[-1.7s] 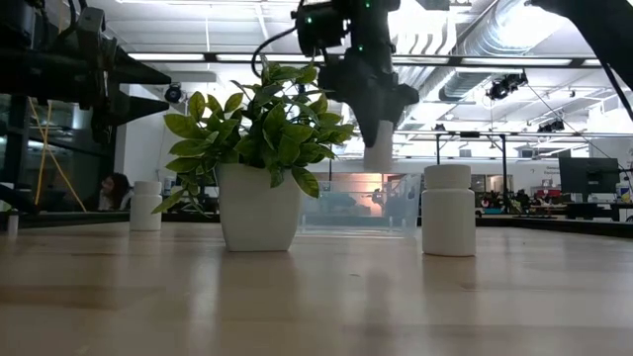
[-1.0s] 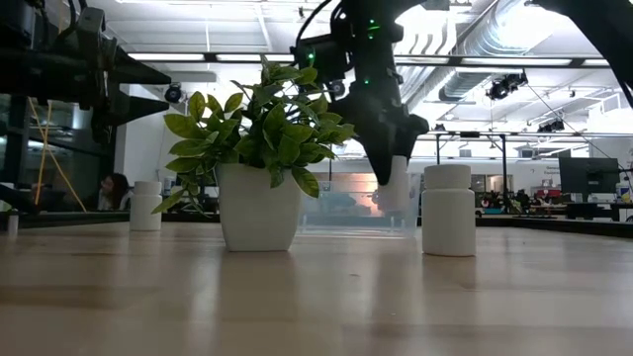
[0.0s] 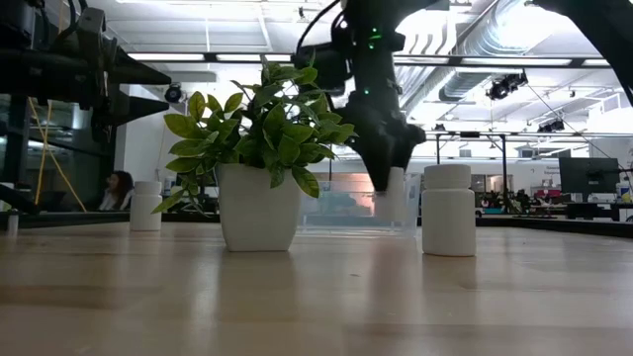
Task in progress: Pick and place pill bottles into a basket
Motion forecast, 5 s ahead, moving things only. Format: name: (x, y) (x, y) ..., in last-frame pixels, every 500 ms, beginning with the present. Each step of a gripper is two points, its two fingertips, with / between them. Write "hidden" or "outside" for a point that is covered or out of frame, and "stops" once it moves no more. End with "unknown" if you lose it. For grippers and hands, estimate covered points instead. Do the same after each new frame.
white pill bottle: (390, 195) (393, 200) (395, 206) stops
robot's right gripper: (386, 194)/(396, 194) (390, 199)/(401, 197) (389, 198)/(401, 198) (387, 198)/(403, 198) (387, 198)/(404, 197) (366, 180)/(384, 182) (334, 147)/(349, 151) (287, 115)/(302, 122) (230, 65)/(249, 81) outside outside

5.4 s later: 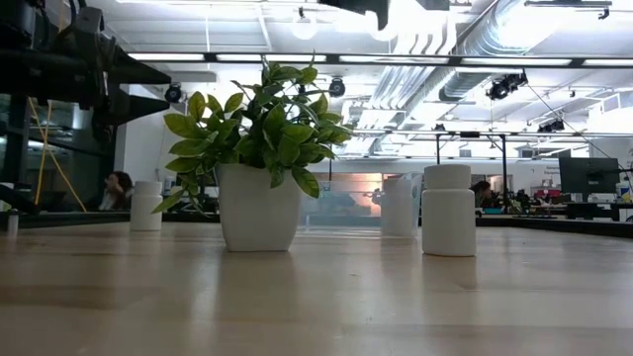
robot's left gripper: (168, 106)/(170, 78) (169, 105)/(170, 78) (169, 105)/(170, 79) (165, 46)/(162, 16) (157, 20)/outside (144, 68)/(148, 45) (153, 96)/(149, 84) (146, 136)/(152, 127) (144, 161)/(152, 155) (161, 146)/(176, 142) (146, 169)/(167, 168)
robot's right gripper: outside (437, 10)/(430, 42) (480, 49)/(474, 64) (479, 60)/(474, 74) (477, 63)/(473, 77) (476, 65)/(473, 80) (476, 70)/(473, 84) (476, 70)/(473, 84) (476, 70)/(473, 85) (476, 72)/(473, 87) (475, 76)/(473, 90)

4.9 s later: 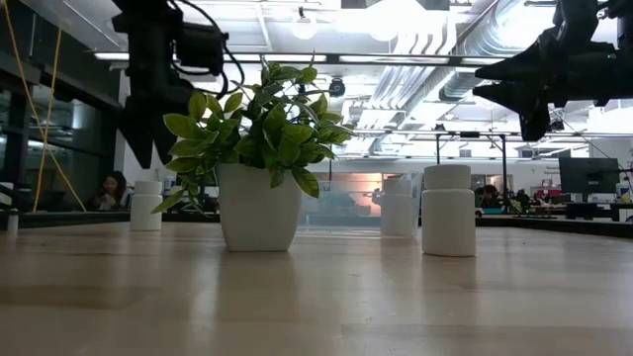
robot's left gripper: (146, 167)/(168, 165) (147, 174)/(166, 174) (140, 186)/(156, 189) (144, 186)/(154, 189) (148, 187)/(155, 188) (144, 191)/(149, 194) (148, 192)/(154, 194) (146, 191)/(151, 194) (147, 192)/(149, 193) (141, 192)/(142, 192) (137, 191)/(139, 192)

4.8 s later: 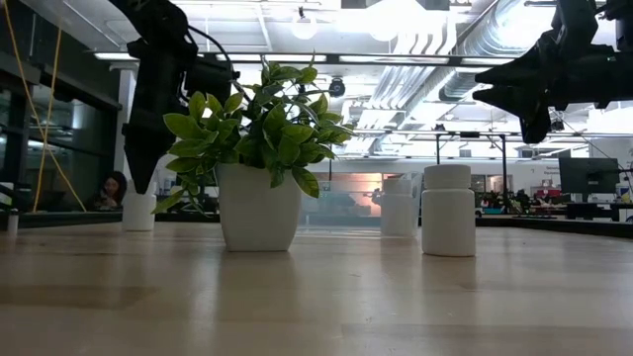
white pill bottle: (139, 206) (155, 193) (171, 180) (196, 163) (225, 145) (255, 122) (284, 93) (304, 73) (321, 63) (325, 85) (326, 110)
robot's left gripper: (140, 192)/(142, 192) (127, 190)/(128, 190) (129, 181)/(129, 178) (187, 151)/(193, 143) (217, 125)/(223, 113) (245, 111)/(251, 97) (275, 87)/(281, 68) (296, 70)/(303, 49) (310, 58)/(317, 42) (306, 88)/(312, 77) (305, 116)/(310, 109)

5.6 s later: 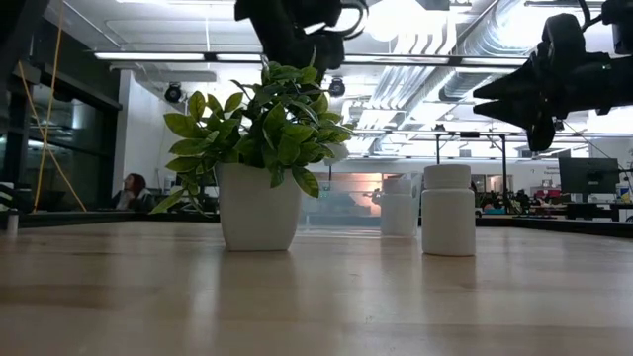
white pill bottle: (397, 208) (397, 208) (397, 208) (397, 208) (397, 208) (397, 208) (393, 208) (387, 208) (385, 208) (380, 208) (378, 208)
white pill bottle: (328, 140) (336, 153) (326, 162) (306, 176) (298, 188) (298, 188) (296, 195) (290, 206) (284, 208) hidden hidden
clear plastic basket: (352, 205) (352, 205) (352, 205) (352, 205) (352, 205) (352, 205) (349, 205) (343, 205) (340, 205) (335, 205) (333, 205)
robot's left gripper: (318, 132)/(324, 126) (329, 147)/(334, 143) (316, 151)/(319, 148) (301, 167)/(301, 165) (296, 175)/(292, 175) (297, 175)/(291, 175) (301, 178)/(290, 178) (292, 191)/(281, 192) (282, 190)/(269, 191) stops

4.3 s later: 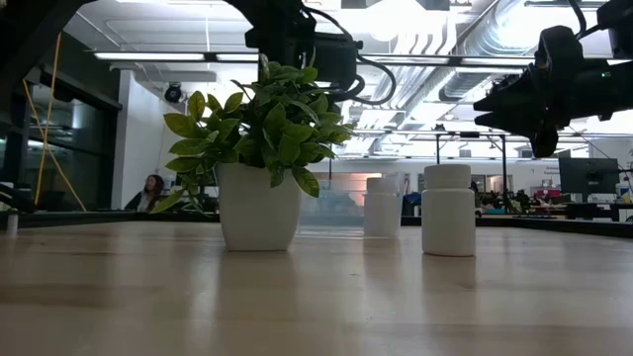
white pill bottle: (381, 208) (379, 208) (377, 208) (371, 208) (365, 208) stops
clear plastic basket: (335, 205) (334, 205) (331, 205) (325, 205) (319, 205) stops
robot's left gripper: (280, 190)/(267, 191) (279, 191)/(264, 192) (279, 191)/(262, 192) (276, 189)/(251, 192) (273, 178)/(248, 180) (283, 157)/(262, 156) (350, 109)/(349, 93) (411, 49)/(409, 12) (437, 14)/outside outside outside

